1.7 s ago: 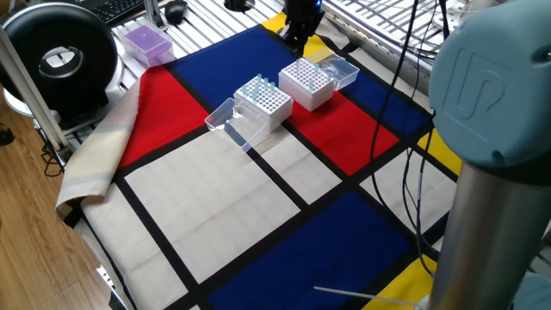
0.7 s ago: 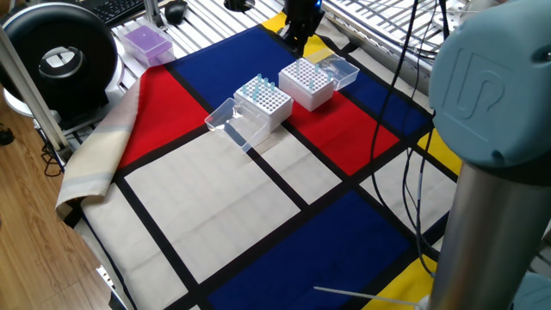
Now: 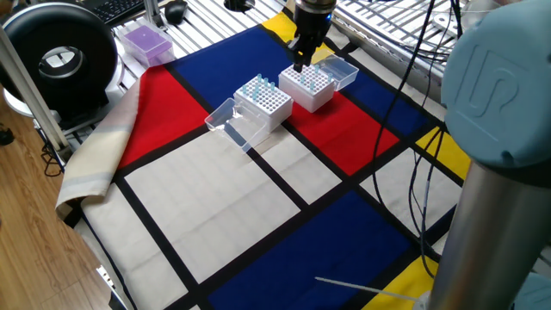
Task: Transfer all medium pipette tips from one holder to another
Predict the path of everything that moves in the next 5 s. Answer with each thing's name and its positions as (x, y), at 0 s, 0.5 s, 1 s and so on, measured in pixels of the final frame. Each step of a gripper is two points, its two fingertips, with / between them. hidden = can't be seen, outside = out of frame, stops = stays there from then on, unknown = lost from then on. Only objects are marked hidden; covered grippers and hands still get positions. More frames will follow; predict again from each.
gripper: (297, 71)/(306, 64) (283, 72)/(292, 66) (267, 79)/(276, 73) (263, 82)/(272, 76) (265, 83)/(274, 77) (267, 86)/(275, 80) (268, 87)/(276, 82) (270, 90)/(279, 84) stops

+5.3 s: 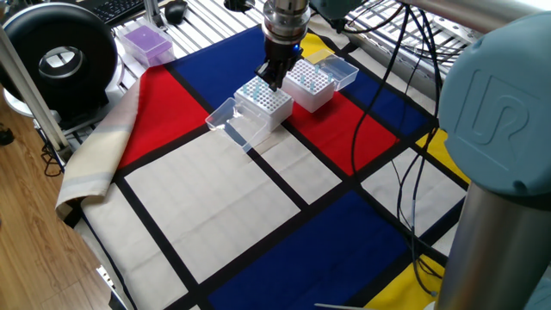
light blue pipette tip: (275, 90) (275, 90) (275, 88) (276, 78) (281, 66) (286, 56) (288, 52) (296, 52) (305, 53) (308, 55) (313, 60)
gripper: (273, 89)/(278, 85) (273, 88)/(277, 85) (272, 84)/(276, 82) (273, 75)/(277, 73) (275, 67)/(279, 65) (280, 58)/(284, 55) (286, 47)/(289, 44) (291, 44)/(294, 41) (297, 45)/(299, 42) (306, 47)/(308, 45) (312, 50)/(314, 48)

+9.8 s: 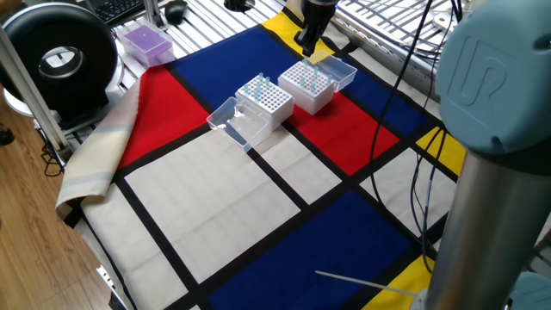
gripper: (306, 60)/(311, 54) (307, 61)/(312, 56) (297, 64)/(304, 58) (276, 69)/(283, 64) (257, 80)/(266, 74) (248, 86)/(257, 81) (249, 88)/(257, 84) (251, 90)/(259, 86) (253, 93)/(261, 88) (252, 96)/(260, 91) (255, 96)/(260, 92)

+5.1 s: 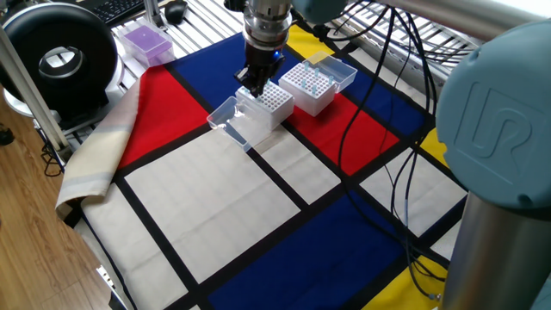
light blue pipette tip: (257, 98) (257, 98) (259, 96) (261, 92) (264, 84) (270, 75) (275, 68) (286, 62) (292, 63) (293, 64) (295, 68)
gripper: (255, 95)/(260, 92) (257, 94)/(260, 92) (258, 91)/(260, 89) (260, 82)/(262, 81) (263, 73)/(265, 71) (267, 66)/(269, 64) (276, 56)/(278, 55) (286, 53)/(288, 52) (294, 56)/(295, 55) (296, 59)/(297, 58) (296, 63)/(298, 62)

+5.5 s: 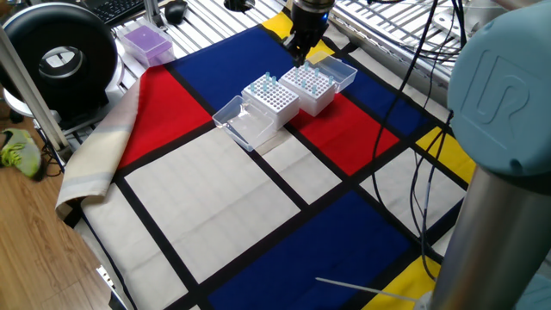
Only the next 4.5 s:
gripper: (296, 65)/(298, 64) (294, 69)/(299, 66) (293, 74)/(300, 69) (288, 76)/(296, 71) (278, 76)/(286, 72) (273, 76)/(281, 71) (270, 78)/(278, 73) (269, 80)/(276, 75) stops

